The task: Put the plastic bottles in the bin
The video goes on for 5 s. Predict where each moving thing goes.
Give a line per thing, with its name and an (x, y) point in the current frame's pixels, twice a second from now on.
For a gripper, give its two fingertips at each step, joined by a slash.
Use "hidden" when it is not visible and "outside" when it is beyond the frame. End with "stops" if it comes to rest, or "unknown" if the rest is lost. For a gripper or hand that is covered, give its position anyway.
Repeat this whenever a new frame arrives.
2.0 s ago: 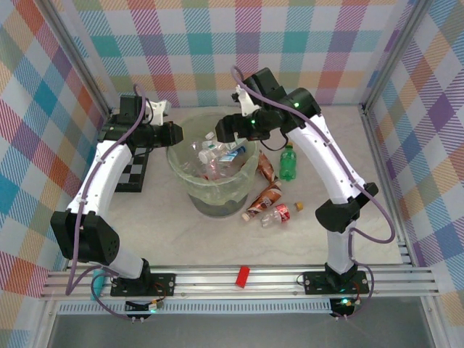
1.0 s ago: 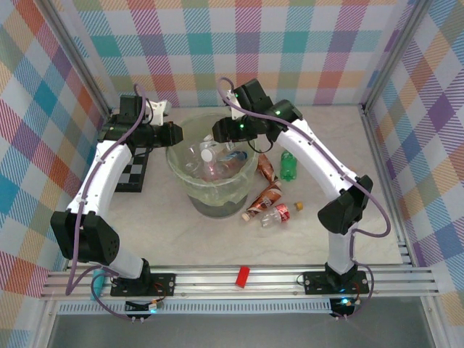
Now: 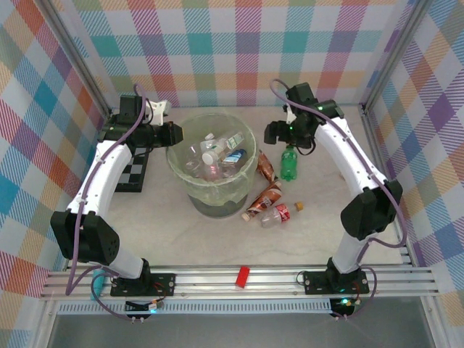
green plastic bottle: (288, 162) (288, 162) (290, 161) (291, 153) (277, 122) (228, 115) (216, 126) (204, 138) (197, 144) stops
robot's left gripper: (180, 136)/(182, 136) (180, 136)/(182, 136) (180, 136)/(182, 136) (180, 136)/(182, 136) (180, 136)/(183, 136) (180, 136)/(183, 136) (181, 136)/(183, 136) (180, 136)/(183, 136) (164, 124)/(179, 122) (188, 125)/(199, 126) (189, 143)/(194, 145)
robot's right gripper: (269, 141)/(292, 143) (276, 156)/(299, 161) (281, 161)/(298, 166) (288, 156)/(300, 159) (279, 121)/(289, 125) (213, 121)/(222, 125) (197, 132)/(211, 138) (202, 133)/(218, 137) (218, 127)/(234, 127) (251, 145)/(268, 148) (268, 162)/(286, 166)

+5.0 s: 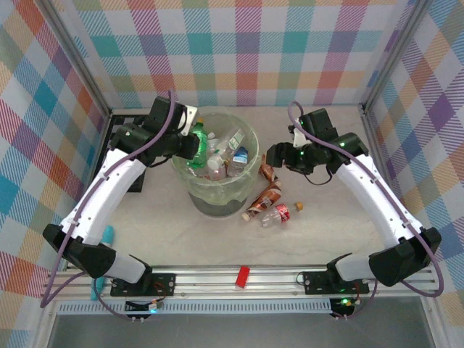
green plastic bottle: (197, 145) (201, 141) (210, 136) (216, 136) stops
brown coffee bottle: (266, 169) (266, 169) (266, 170) (267, 170) (266, 170) (267, 170) (272, 165) (279, 159) (261, 142) (238, 122) (218, 126)
robot's left gripper: (189, 143)/(195, 145) (191, 143)/(196, 144) (202, 137)/(207, 138) (206, 140)/(210, 141) (201, 140)/(206, 141) (200, 138)/(205, 139) (198, 140)/(203, 141) (179, 135)/(188, 136) (172, 138)/(186, 139) (173, 147)/(184, 147) (176, 146)/(183, 146)
robot's right gripper: (268, 161)/(285, 166) (273, 166)/(291, 171) (277, 180)/(294, 186) (271, 173)/(287, 178) (261, 164)/(278, 168) (255, 164)/(271, 169) (261, 164)/(272, 168) (273, 158)/(283, 162) (288, 134)/(298, 139) (264, 107)/(273, 111) (199, 130)/(210, 132)

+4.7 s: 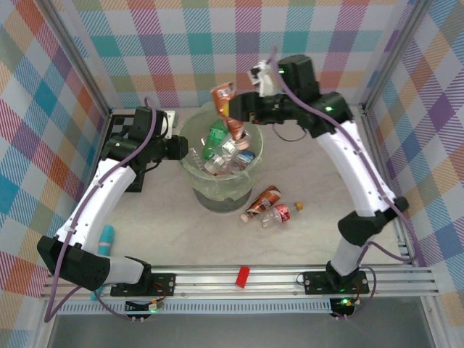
brown coffee bottle: (229, 114) (211, 134) (197, 147) (194, 149) (194, 151) (195, 149) (195, 148) (196, 147) (196, 146) stops
clear bottle with red label: (280, 215) (280, 215) (280, 215) (280, 215) (280, 215) (280, 215) (280, 215) (280, 215) (284, 220) (293, 212) (302, 136)
robot's left gripper: (174, 146)/(184, 146) (176, 146)/(183, 146) (176, 146)/(182, 146) (177, 145)/(182, 144) (177, 145)/(182, 144) (177, 144)/(182, 144) (179, 141)/(184, 141) (180, 140)/(185, 140) (180, 140)/(185, 140) stops
robot's right gripper: (227, 111)/(237, 112) (196, 132)/(211, 135) (197, 129)/(215, 132) (196, 133)/(207, 133) (192, 136)/(204, 136) (236, 120)/(262, 119) (274, 187)/(296, 198) (271, 209)/(287, 224) (276, 213)/(290, 227) (287, 207)/(298, 218) (294, 135)/(307, 143)

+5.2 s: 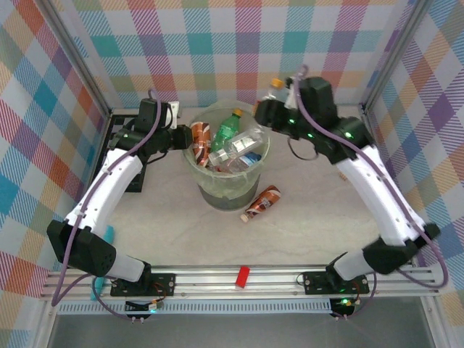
brown coffee bottle: (201, 144) (202, 144) (204, 147) (207, 153) (208, 155) (210, 157) (212, 159) (212, 158) (211, 156) stops
clear bottle with red label: (265, 109) (235, 99) (221, 102) (216, 116) (218, 122) (220, 125) (219, 125) (218, 124) (216, 123) stops
clear bottle with white label: (237, 146) (238, 146) (238, 146) (239, 146) (243, 146) (245, 144) (246, 142) (246, 140) (244, 137) (243, 134) (242, 133)
robot's right gripper: (258, 111)/(272, 115) (217, 96)/(230, 98) (209, 104)/(223, 104) (209, 115)/(224, 115) (212, 119)/(237, 119) (210, 99)/(227, 97) (209, 109)/(228, 107) (280, 123)/(304, 129) (280, 195)/(295, 206) (261, 195)/(276, 209) (262, 198)/(273, 209)

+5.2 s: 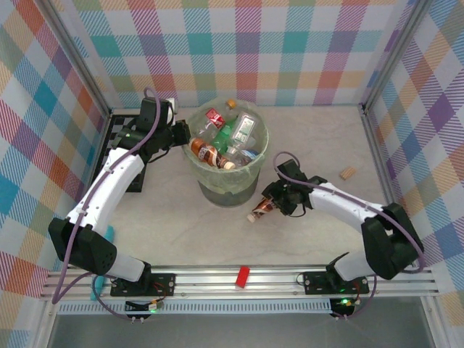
bin with green liner: (226, 150) (226, 150) (228, 151) (229, 152) (230, 153) (230, 152) (231, 153) (236, 152) stops
green plastic bottle: (227, 133) (228, 133) (231, 133) (233, 134) (235, 136) (235, 134) (236, 134) (240, 130) stops
clear bottle with red label: (213, 121) (214, 121) (217, 122) (217, 121) (218, 121) (218, 120) (219, 120) (223, 119) stops
brown coffee bottle: (268, 203) (290, 167) (262, 121) (244, 132) (225, 143) (226, 143) (226, 146) (230, 144) stops
clear bottle with white label: (242, 133) (243, 133) (244, 133) (246, 135) (248, 137) (249, 136) (250, 137) (254, 136) stops
clear bottle with blue label: (242, 157) (242, 157) (244, 158) (245, 159) (246, 160) (246, 160) (247, 160) (252, 159) stops
robot's left gripper: (183, 132)/(185, 132) (185, 132)/(187, 132) (189, 132)/(191, 132) (191, 132)/(192, 132) (191, 132)/(193, 132) (191, 132)/(193, 132) (191, 132)/(193, 131) (197, 132)/(204, 131) (178, 113)/(205, 111) (131, 163)/(159, 156) (137, 168)/(162, 163)
robot's right gripper: (267, 196)/(277, 206) (289, 162)/(301, 170) (259, 119)/(272, 121) (225, 136)/(239, 134) (224, 130)/(248, 129) (226, 119)/(244, 118) (217, 127)/(233, 127) (263, 109)/(289, 112) (302, 134)/(330, 140) (303, 162)/(329, 165) (303, 169)/(328, 171)

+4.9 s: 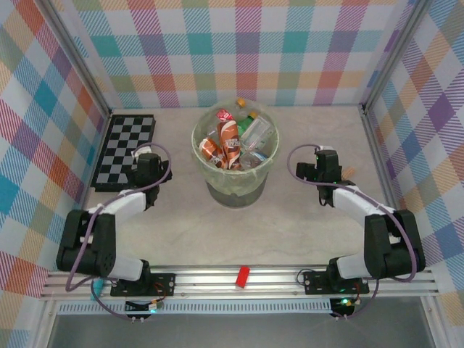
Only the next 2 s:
robot's left gripper: (135, 171)/(160, 165) (138, 162)/(163, 158) (138, 165)/(164, 161) (144, 175)/(168, 172) (144, 173)/(169, 170)

